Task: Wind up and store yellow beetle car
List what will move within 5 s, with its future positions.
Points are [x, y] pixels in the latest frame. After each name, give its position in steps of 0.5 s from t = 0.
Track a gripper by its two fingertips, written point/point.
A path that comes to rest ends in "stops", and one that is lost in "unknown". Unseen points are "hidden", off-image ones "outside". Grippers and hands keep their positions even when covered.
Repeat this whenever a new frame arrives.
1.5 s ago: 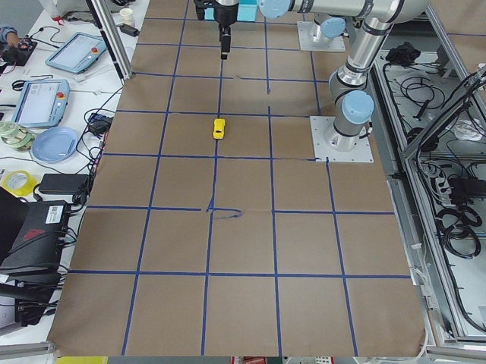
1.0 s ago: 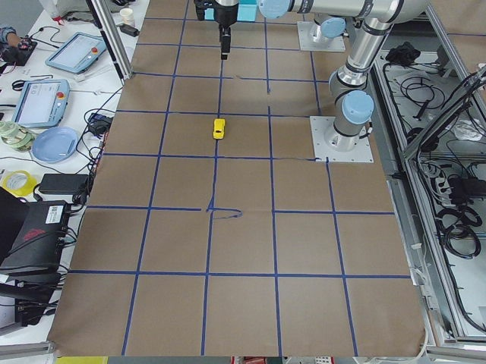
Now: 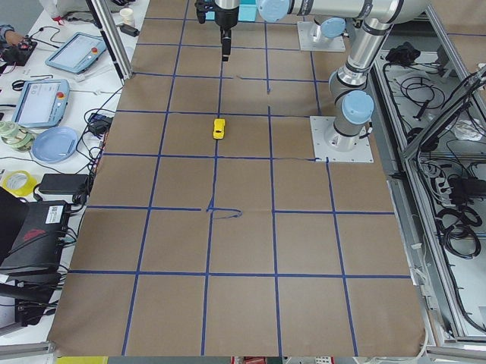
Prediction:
robot's left gripper: [225, 62]/[224, 46] [225, 62]/[224, 47] [225, 62]/[224, 46] [225, 63]/[224, 47] [220, 71]/[225, 56] [212, 97]/[225, 85] [203, 112]/[222, 105] [200, 115]/[220, 114] [207, 118]/[226, 119] [211, 122]/[230, 122] [210, 124]/[228, 124]

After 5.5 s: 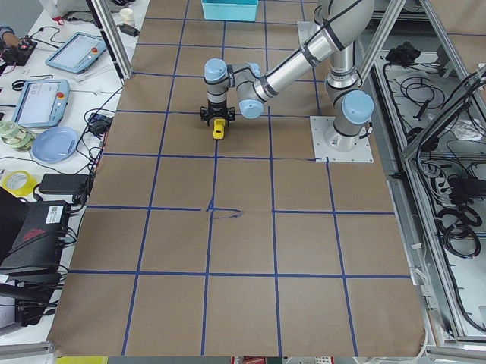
yellow beetle toy car: [219, 128] [218, 129] [218, 129] [218, 132] [218, 139] [219, 148] [219, 157] [219, 163] hidden hidden [228, 71]
robot's left gripper: [210, 126]/[228, 126] [211, 128]/[228, 128] [212, 129]/[225, 129] [214, 131]/[223, 131] [214, 140]/[224, 140] [215, 151]/[224, 151] [216, 159]/[225, 159] [216, 163]/[225, 163] [211, 163]/[228, 163] [208, 160]/[228, 159] [206, 131]/[226, 128]

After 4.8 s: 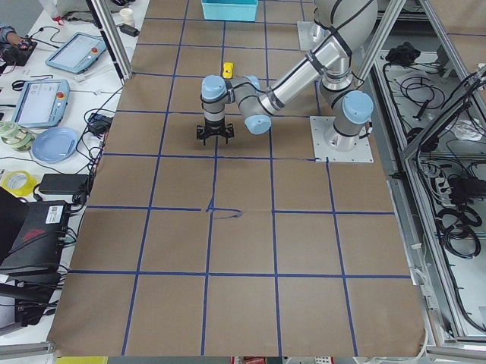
robot's left gripper: [206, 142]/[226, 140] [210, 107]/[229, 102] [217, 80]/[232, 70] [227, 68]/[234, 54] [233, 61]/[232, 46] stops
robot's right gripper: outside outside [231, 2]/outside [230, 11]/[221, 3] [236, 21]/[222, 16] [240, 26]/[225, 23] [241, 26]/[226, 25] [242, 28]/[228, 28] [237, 29]/[230, 29] [229, 26]/[222, 25] [217, 1]/[209, 1]

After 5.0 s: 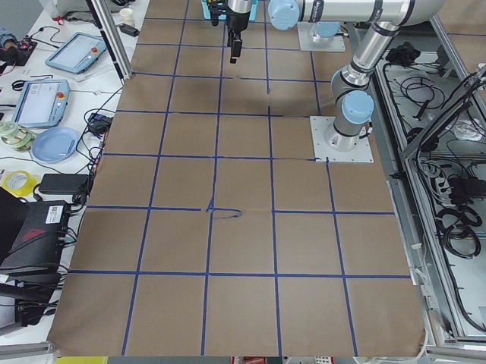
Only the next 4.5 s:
robot's right gripper: [217, 3]/[209, 3] outside outside [238, 3]/[231, 3] outside outside outside outside outside outside

